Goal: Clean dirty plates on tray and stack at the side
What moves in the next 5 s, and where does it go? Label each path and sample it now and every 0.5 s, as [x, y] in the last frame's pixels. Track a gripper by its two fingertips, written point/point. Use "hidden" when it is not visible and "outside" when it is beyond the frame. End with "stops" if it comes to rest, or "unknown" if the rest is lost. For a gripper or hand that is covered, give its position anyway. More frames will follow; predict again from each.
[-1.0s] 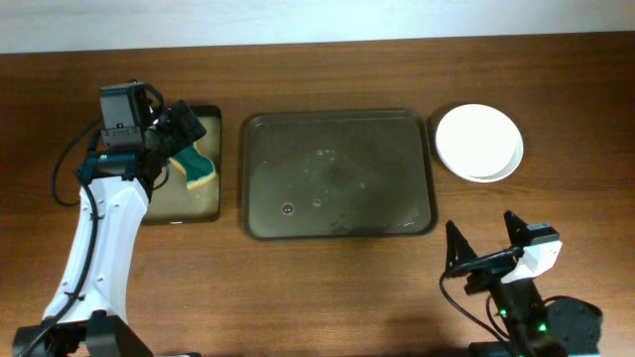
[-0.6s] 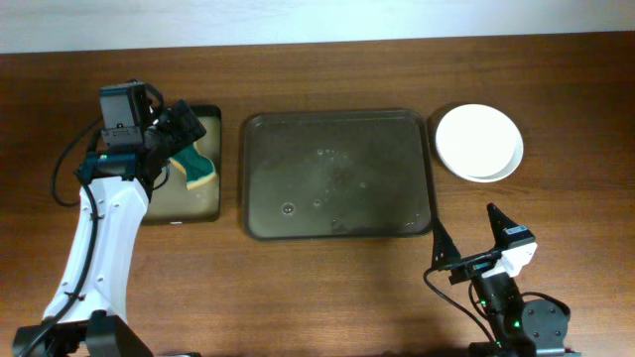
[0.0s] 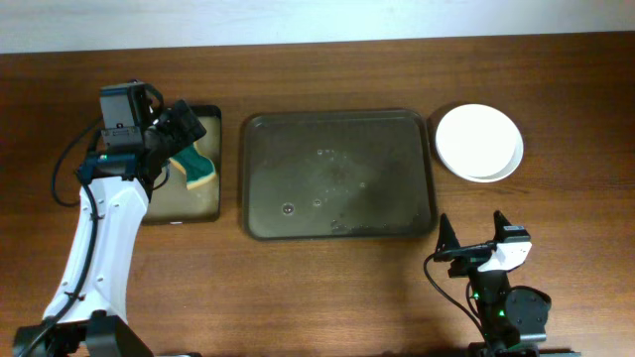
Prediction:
robot's left gripper: [151, 143]/[193, 117] [151, 143]/[193, 117] [151, 143]/[193, 117] [150, 143]/[192, 117] [152, 195]/[205, 183] [155, 231]/[211, 228] stops

